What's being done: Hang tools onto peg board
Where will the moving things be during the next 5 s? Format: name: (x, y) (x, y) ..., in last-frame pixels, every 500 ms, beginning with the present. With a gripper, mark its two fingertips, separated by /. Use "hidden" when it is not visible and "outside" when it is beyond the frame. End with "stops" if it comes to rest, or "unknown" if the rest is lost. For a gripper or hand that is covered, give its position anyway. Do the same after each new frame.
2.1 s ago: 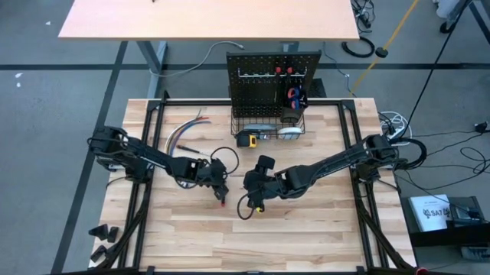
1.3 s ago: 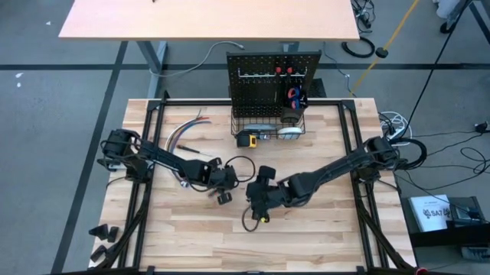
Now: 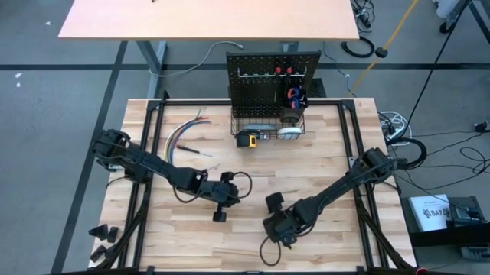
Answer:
red-capped black screwdriver: hidden hidden hidden hidden (271, 219) (270, 220) (269, 219) (268, 218) (264, 214) (249, 202) (239, 205)
robot's left gripper: (240, 201)/(240, 202) (239, 205)/(238, 206) (240, 205)/(239, 205) (257, 209)/(257, 210) (274, 220)/(269, 230) (272, 213)/(267, 222) (269, 209)/(266, 218) (266, 212)/(266, 214) (260, 208)/(260, 209) (246, 199)/(246, 200) (239, 210)/(239, 211)
robot's right gripper: (273, 226)/(269, 214) (292, 212)/(295, 199) (306, 205)/(310, 195) (303, 211)/(304, 210) (289, 225)/(289, 223) (283, 226)/(283, 224) (279, 223)/(279, 221) (279, 222)/(279, 220) (279, 233)/(280, 220) (269, 230)/(271, 213) (246, 229)/(248, 207)

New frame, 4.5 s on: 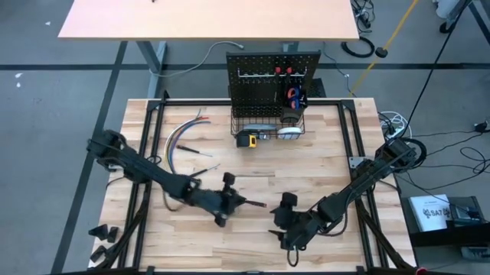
red-capped black screwdriver: (249, 202) (239, 205) (232, 207) (233, 205) (252, 175) (275, 125) (268, 83) stops
robot's left gripper: (246, 199)/(246, 200) (239, 210)/(239, 211) (239, 209)/(238, 210) (240, 206)/(240, 207) (243, 185)/(243, 194) (240, 173)/(242, 182) (240, 169)/(243, 178) (240, 167)/(243, 177) (240, 167)/(243, 176) (240, 167)/(243, 176) (232, 178)/(233, 187)
robot's right gripper: (269, 230)/(271, 213) (246, 229)/(248, 207) (242, 218)/(243, 199) (242, 210)/(242, 204) (248, 193)/(249, 190) (273, 115)/(275, 113) (265, 75)/(267, 73) (267, 65)/(269, 64) (264, 68)/(269, 65) (264, 67)/(274, 60) (262, 79)/(270, 69)

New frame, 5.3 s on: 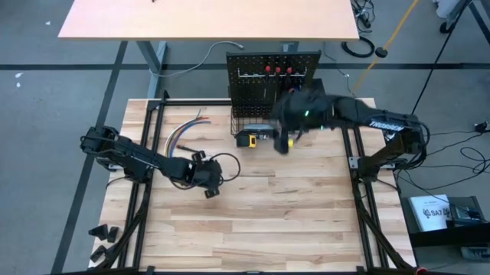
red-capped black screwdriver: hidden hidden (201, 173) (202, 174) (208, 179) (220, 187) (232, 194) (238, 194) (243, 196) (246, 197) (247, 198)
robot's left gripper: (216, 169)/(219, 177) (202, 168)/(205, 175) (194, 172)/(198, 179) (195, 172)/(199, 179) (208, 181)/(209, 182) (230, 186)/(229, 188) (235, 193)/(235, 195) (247, 199)/(246, 201) stops
robot's right gripper: (259, 129)/(261, 117) (265, 182)/(266, 170) (266, 201)/(266, 190) (263, 206)/(264, 195) (265, 213)/(265, 201) (258, 211)/(258, 198) (251, 213)/(249, 198) (251, 212)/(249, 197) (251, 205)/(251, 192) (249, 201)/(250, 187) (250, 195)/(250, 194)

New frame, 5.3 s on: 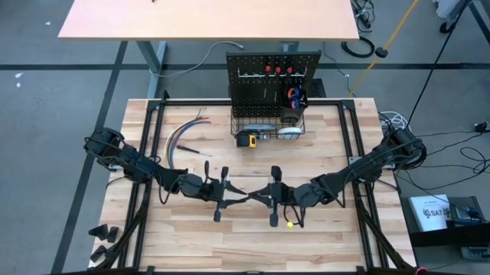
red-capped black screwdriver: (247, 198) (250, 197) (250, 196) (253, 196) (252, 192) (251, 189) (251, 192) (252, 192) (252, 192) (253, 191) (256, 186)
robot's left gripper: (247, 195)/(246, 202) (256, 194)/(256, 202) (255, 198)/(255, 201) (255, 199)/(255, 201) (252, 186)/(252, 187) (259, 189)/(259, 190) (259, 194)/(258, 195) (259, 194)/(258, 195) (259, 193)/(259, 194) (259, 184)/(259, 189) (240, 172)/(241, 177)
robot's right gripper: (248, 195)/(248, 195) (246, 194)/(246, 194) (247, 195)/(247, 195) (249, 195)/(249, 186) (261, 216)/(259, 201) (252, 217)/(248, 218) (251, 210)/(245, 213) (249, 204)/(242, 208) (246, 201)/(242, 203) (245, 204)/(244, 204) (252, 197)/(251, 196)

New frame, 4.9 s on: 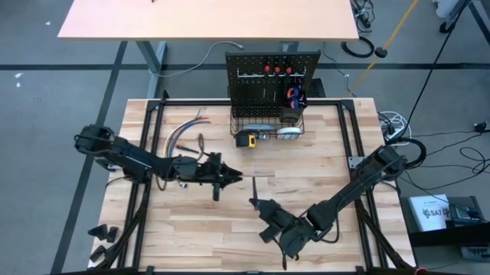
red-capped black screwdriver: (254, 189) (257, 181) (255, 150) (254, 113) (253, 82) stops
robot's left gripper: (245, 175)/(245, 180) (233, 177)/(232, 183) (224, 179)/(224, 186) (224, 177)/(225, 185) (224, 177)/(225, 185) (224, 178)/(225, 185) (224, 178)/(225, 185) (224, 178)/(225, 185) (225, 178)/(225, 185) (225, 178)/(225, 185) (216, 168)/(218, 175)
robot's right gripper: (251, 198)/(250, 198) (253, 189)/(253, 187) (251, 160)/(252, 157) (263, 74)/(265, 72) (252, 71)/(253, 70) (254, 71)/(256, 70) (258, 66)/(260, 65) (253, 69)/(255, 68) (249, 71)/(254, 67) (254, 63)/(260, 57) (251, 118)/(254, 111)

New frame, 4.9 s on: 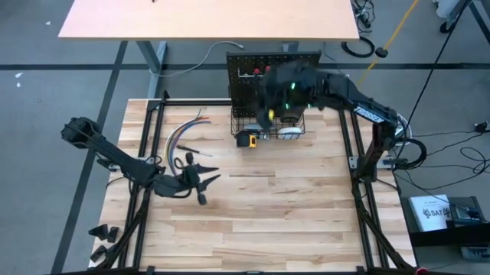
red-capped black screwdriver: (194, 151) (194, 151) (194, 151) (194, 151) (194, 151) (194, 151) (194, 151) (194, 151) (194, 151) (226, 169) (240, 197)
robot's left gripper: (220, 169)/(222, 175) (197, 158)/(201, 162) (198, 159)/(202, 164) (207, 165)/(207, 171) (192, 150)/(191, 155) (187, 148)/(187, 153) (188, 145)/(188, 150) (188, 149)/(187, 155) (188, 157)/(188, 159) (223, 170)/(222, 171) (238, 201)/(238, 201)
robot's right gripper: (247, 100)/(251, 94) (256, 162)/(258, 154) (229, 193)/(229, 185) (232, 200)/(232, 193) (250, 220)/(248, 213) (257, 219)/(254, 212) (254, 213)/(251, 207) (256, 216)/(252, 210) (260, 215)/(256, 209) (264, 200)/(263, 192) (256, 222)/(253, 214)

